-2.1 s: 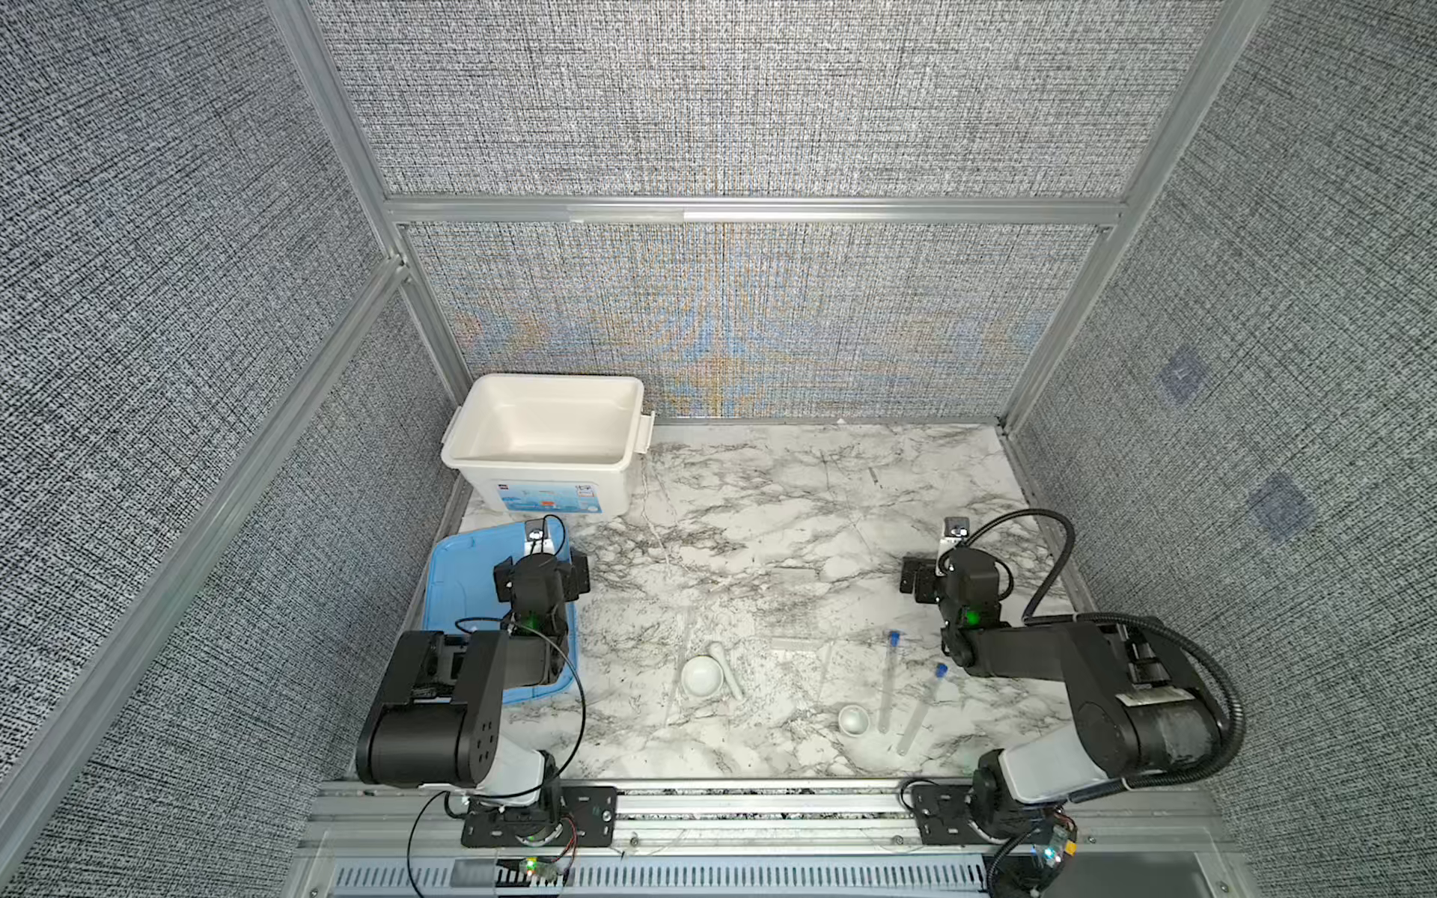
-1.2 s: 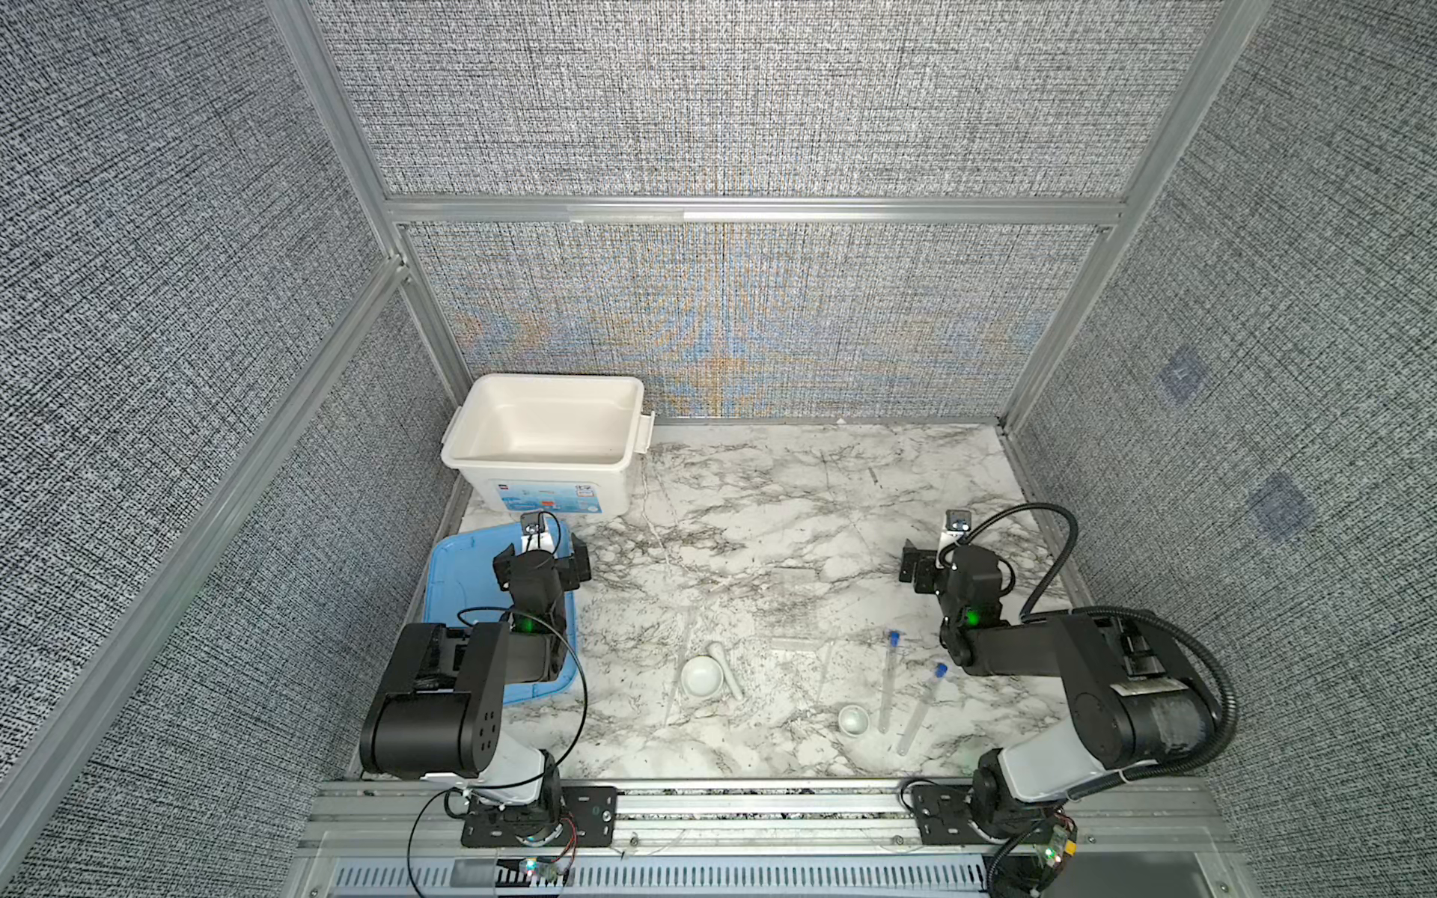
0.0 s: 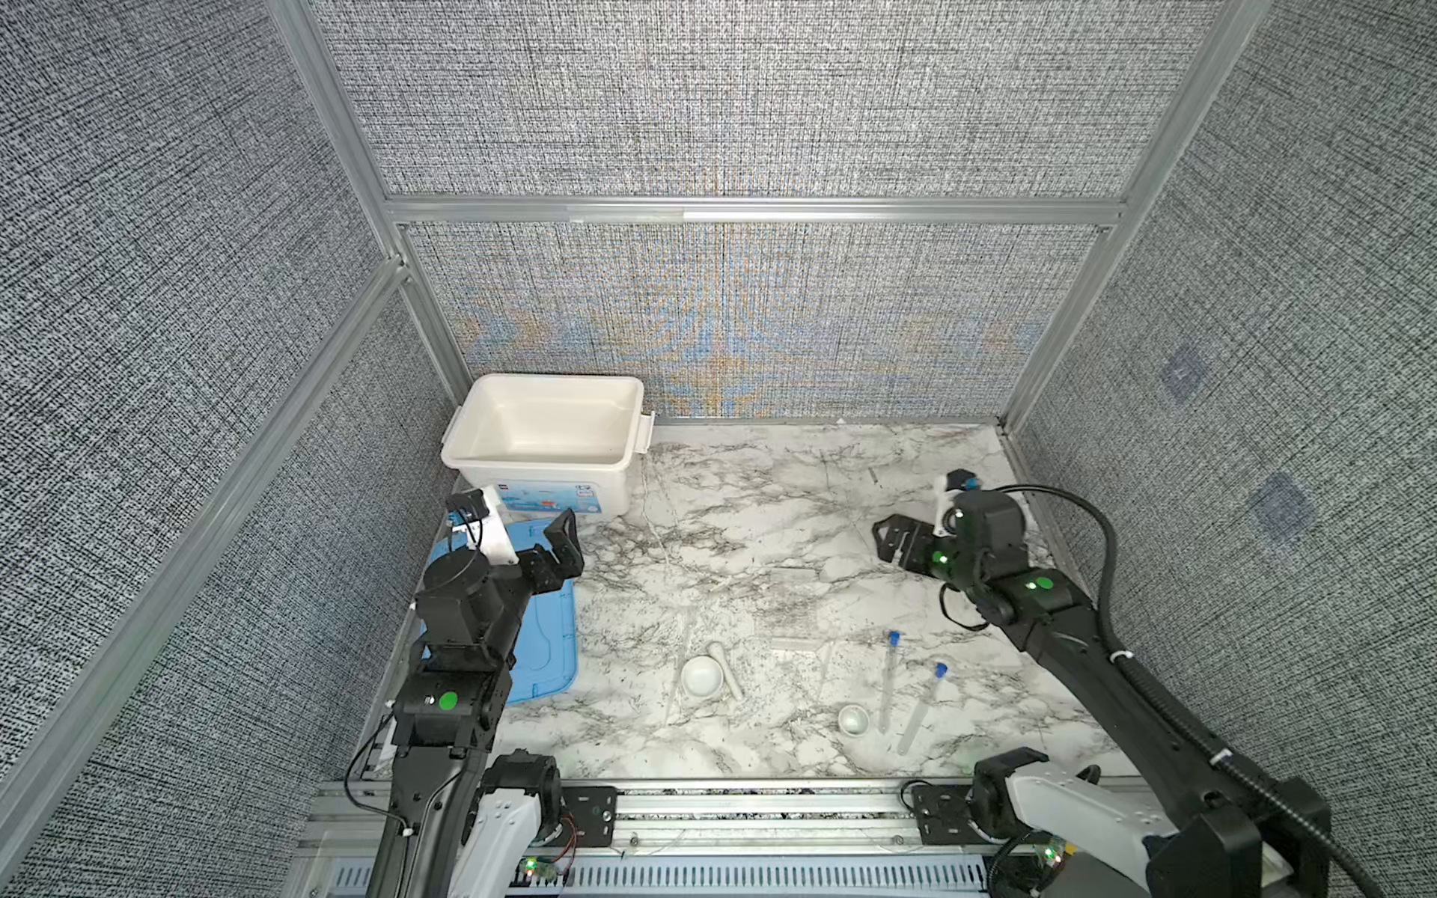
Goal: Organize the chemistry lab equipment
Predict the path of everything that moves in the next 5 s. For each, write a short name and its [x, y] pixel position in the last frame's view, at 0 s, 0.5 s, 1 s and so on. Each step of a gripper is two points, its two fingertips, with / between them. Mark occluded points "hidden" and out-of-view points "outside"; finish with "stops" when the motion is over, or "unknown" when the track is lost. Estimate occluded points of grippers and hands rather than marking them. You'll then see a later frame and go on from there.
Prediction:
blue-capped test tube: [889, 680] [889, 680] [889, 680] [889, 680] [889, 680] [889, 680] [889, 680] [890, 681] [881, 673] [855, 648] [828, 623]
robot's left gripper: [506, 526]/[569, 512] [529, 588]/[590, 573] [522, 597]/[583, 581] stops
robot's right gripper: [877, 526]/[928, 541] [790, 595]/[844, 602] [767, 580]/[821, 581] [768, 586]/[815, 582] [749, 613]/[792, 606] [771, 602]/[827, 600] [882, 627]/[921, 634] [881, 637]/[909, 644] [892, 643]/[903, 646] [889, 630]/[897, 632] [839, 569]/[847, 568]

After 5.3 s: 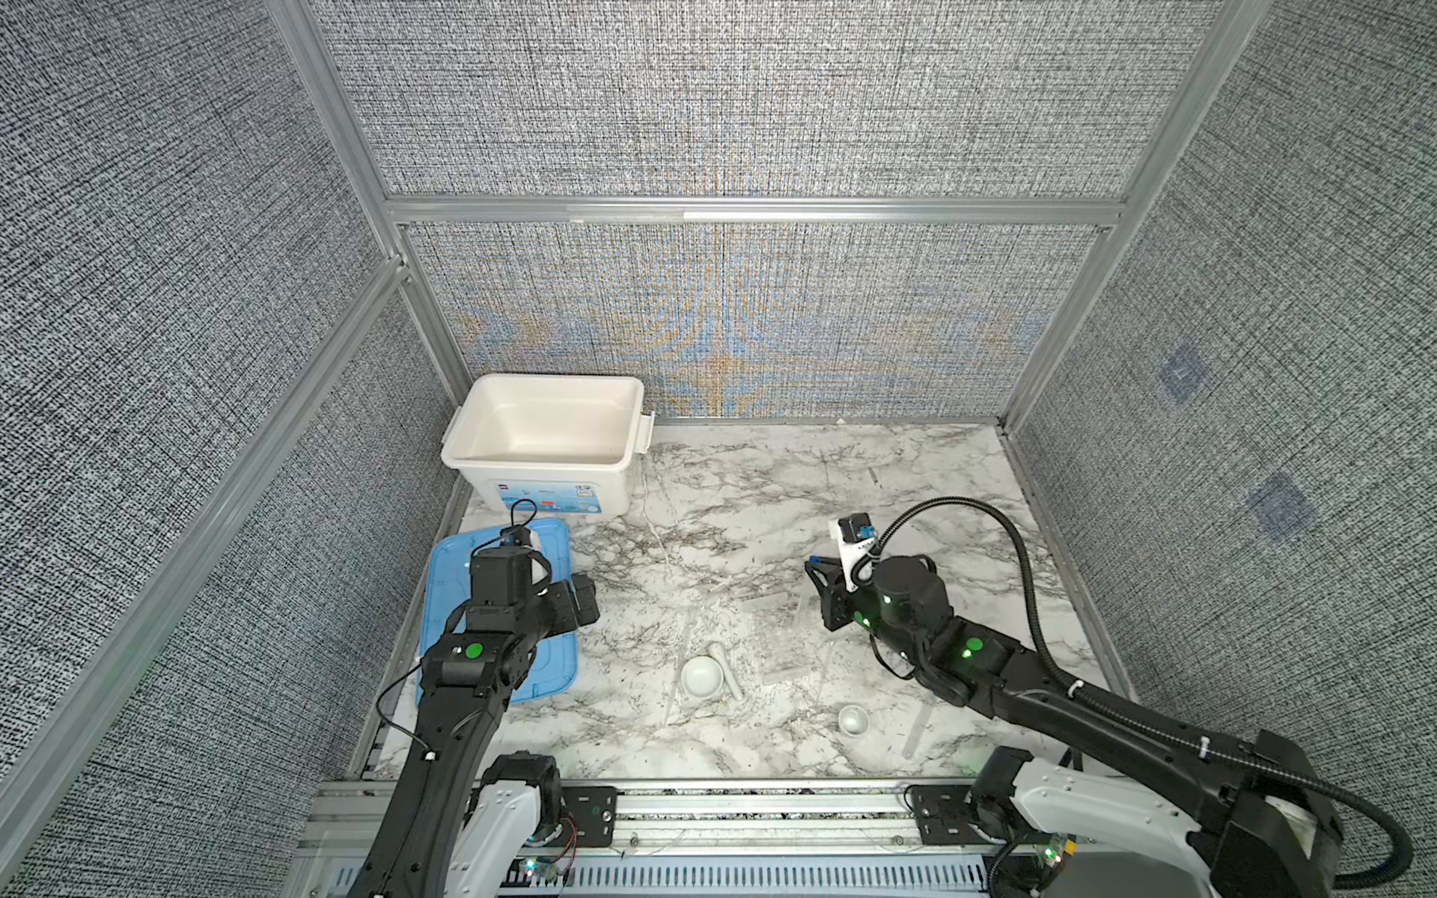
blue-capped test tube: [813, 608] [779, 599] [773, 608] [766, 617] stops
robot's right gripper: [808, 564]/[816, 561] [778, 552]/[786, 548] [758, 565]/[765, 560] [757, 574]/[765, 570] [754, 583]/[765, 576] [754, 578]/[770, 568] [773, 538]/[795, 531] [776, 595]/[798, 588] [764, 602]/[776, 597] [763, 592]/[774, 588] [771, 584]/[785, 580]

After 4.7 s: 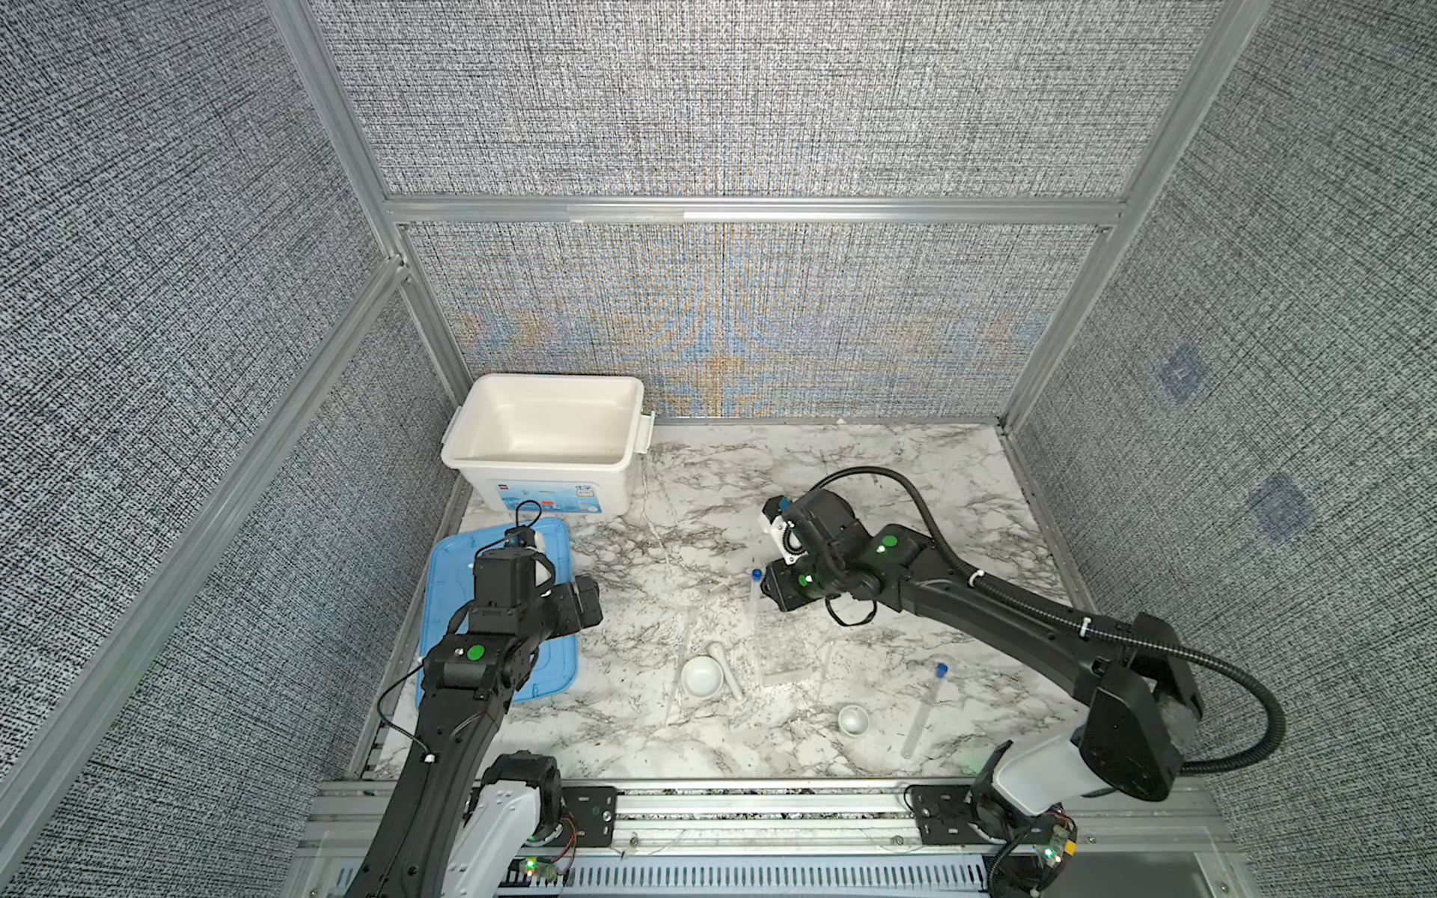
blue-capped test tube: [923, 709] [923, 709] [923, 709] [923, 710] [925, 711] [921, 698] [912, 653] [881, 618] [823, 605] [795, 604] [786, 607]
robot's right gripper: [762, 588]/[773, 584] [808, 576]/[829, 573] [935, 602]/[978, 619] [931, 662]/[963, 678] [933, 672]/[949, 680] [930, 660]/[939, 666] [910, 595]/[919, 597] [883, 575]/[891, 573] [802, 553]/[810, 548] [789, 553]/[797, 549] [785, 564]/[793, 559]

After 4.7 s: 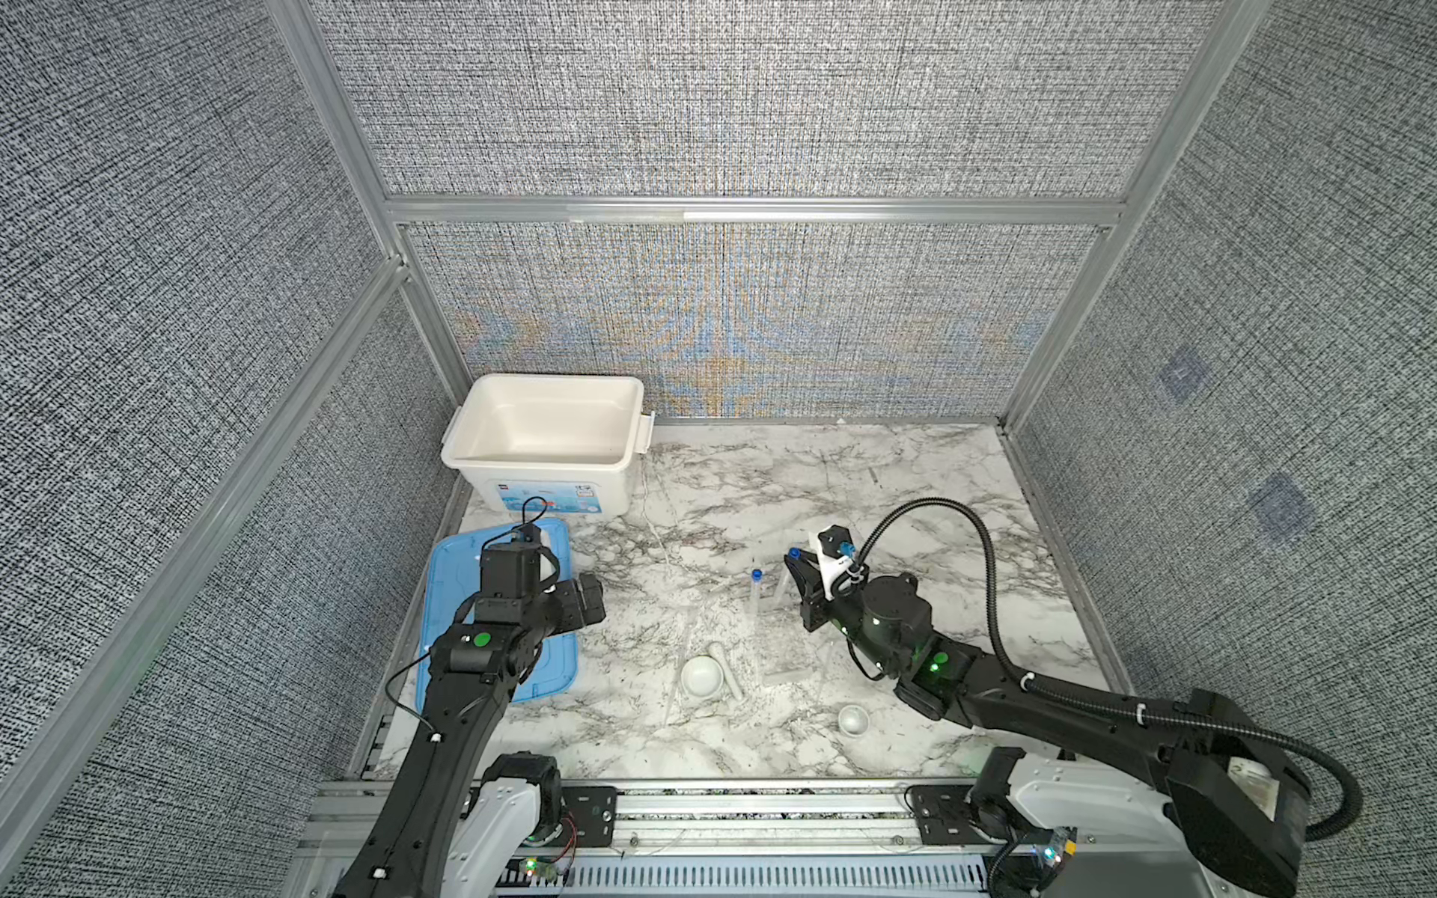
robot's right gripper: [787, 557]/[795, 552] [782, 564]/[789, 559] [774, 564]/[782, 559] [771, 568]/[778, 563] [764, 575]/[773, 568] [765, 577]/[777, 568] [766, 537]/[786, 526] [786, 610]/[834, 594] [774, 682]/[823, 658] stops

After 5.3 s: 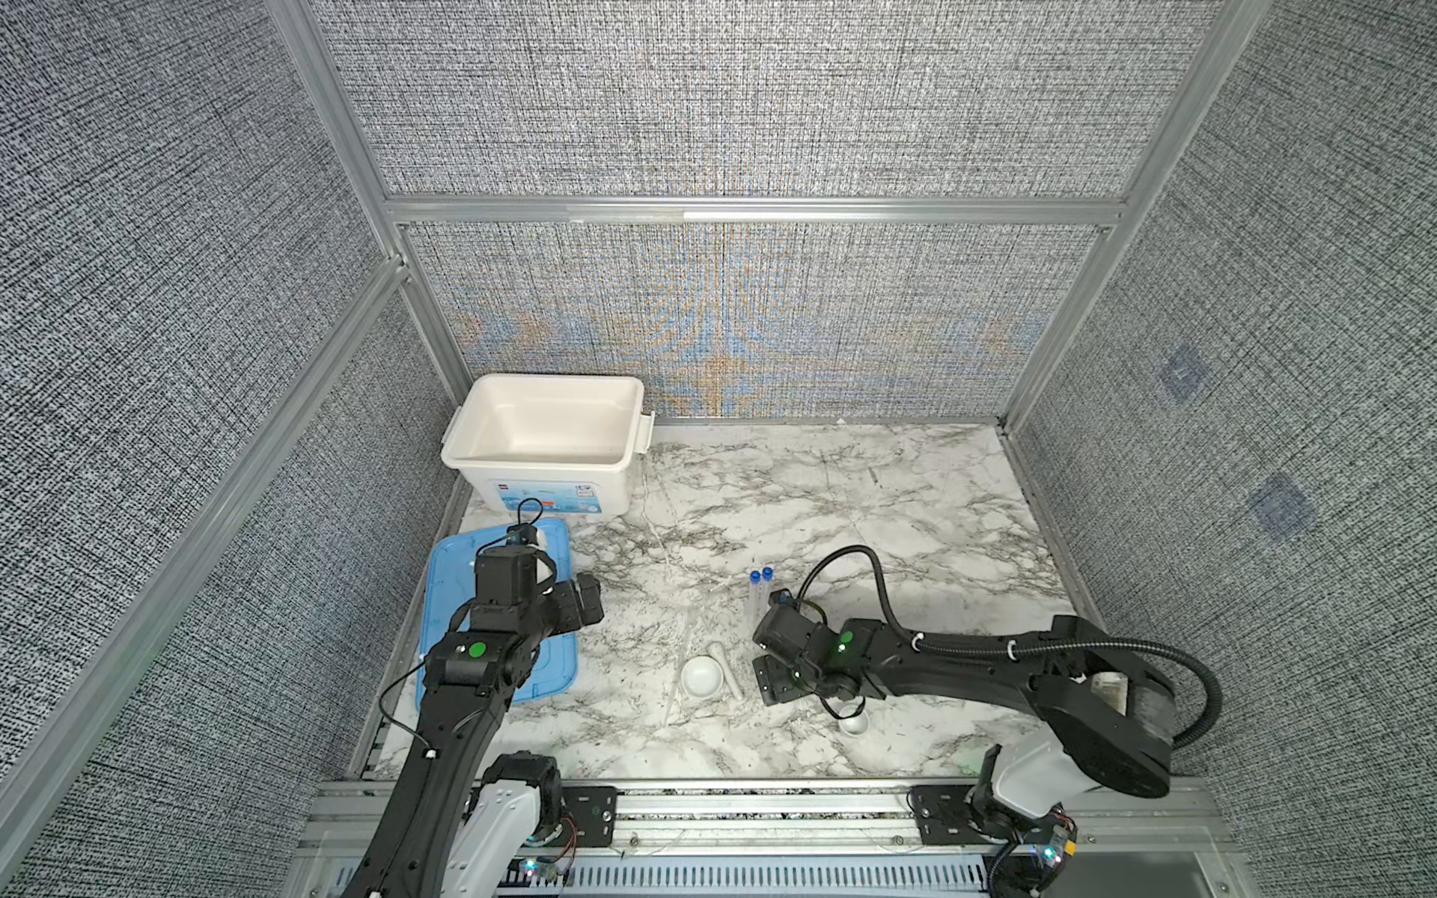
blue-capped test tube: [754, 624] [757, 624] [753, 623] [755, 618] [776, 584] [811, 532] [850, 479] [868, 443] stops
blue-capped test tube: [768, 622] [768, 622] [767, 621] [768, 616] [788, 582] [822, 530] [861, 478] [880, 443] stops
clear test tube rack: [786, 658] hidden hidden hidden [813, 597] [834, 563] [871, 507] [889, 468] stops
robot's right gripper: [761, 679]/[809, 664] [763, 681]/[810, 665] [765, 677]/[809, 663] [769, 671]/[812, 658] [774, 637]/[816, 628] [818, 568]/[860, 567] [840, 520]/[880, 522] [857, 488]/[895, 493] stops

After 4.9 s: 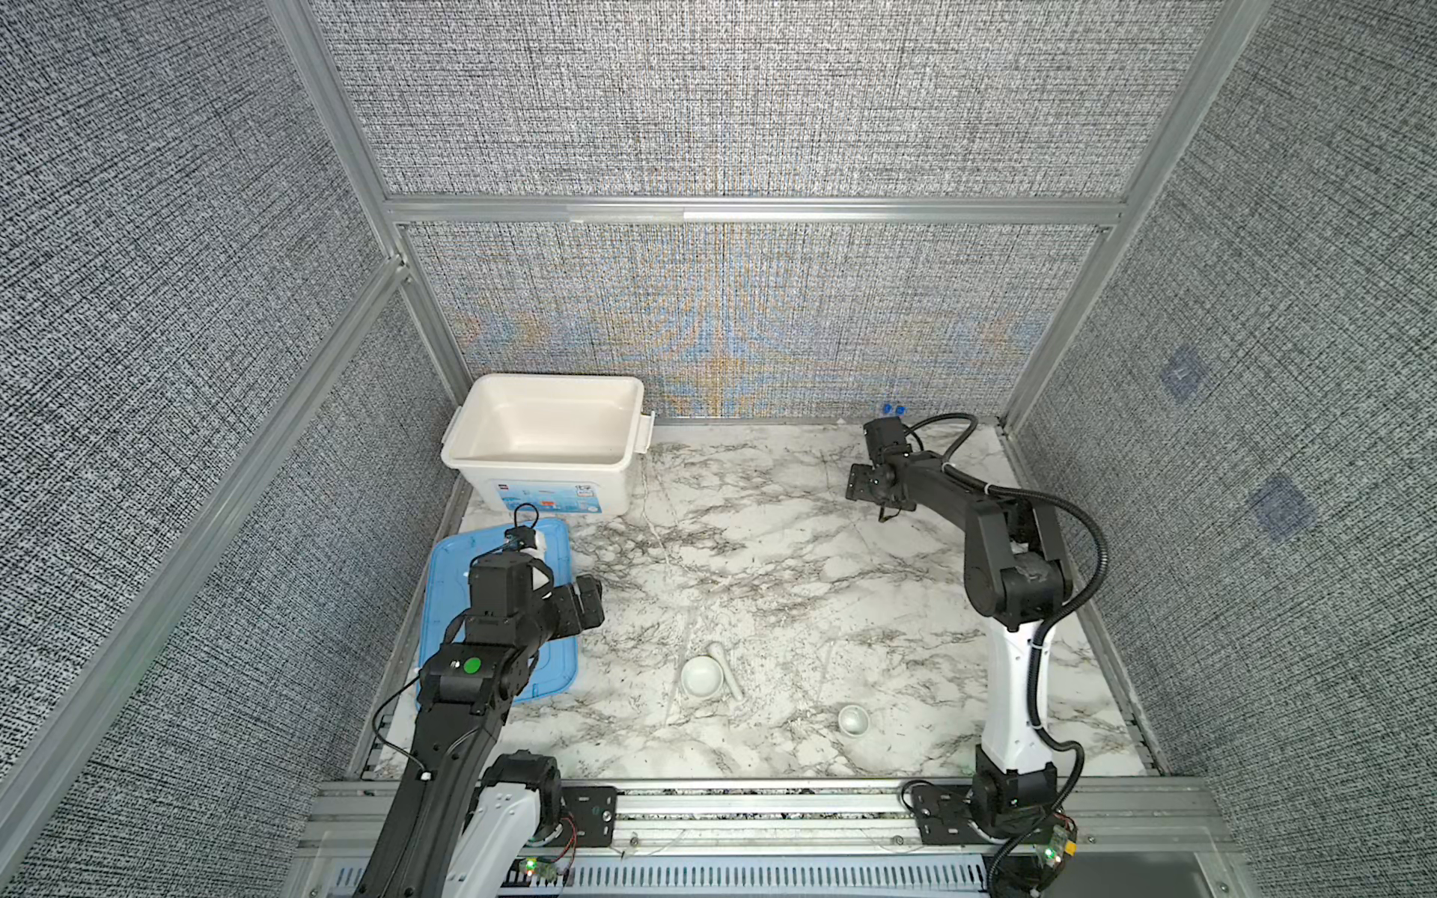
robot's left gripper: [539, 598]/[599, 585] [539, 598]/[599, 584] [538, 563]/[598, 546] [568, 525]/[622, 512] [572, 499]/[627, 495] stops
robot's right gripper: [859, 487]/[899, 495] [857, 494]/[903, 502] [876, 479]/[928, 489] [881, 474]/[929, 486] [894, 394]/[915, 406] [886, 397]/[904, 406] [890, 402]/[907, 411] [886, 406]/[903, 415] [893, 406]/[910, 415] [898, 399]/[917, 410] [887, 385]/[915, 397]

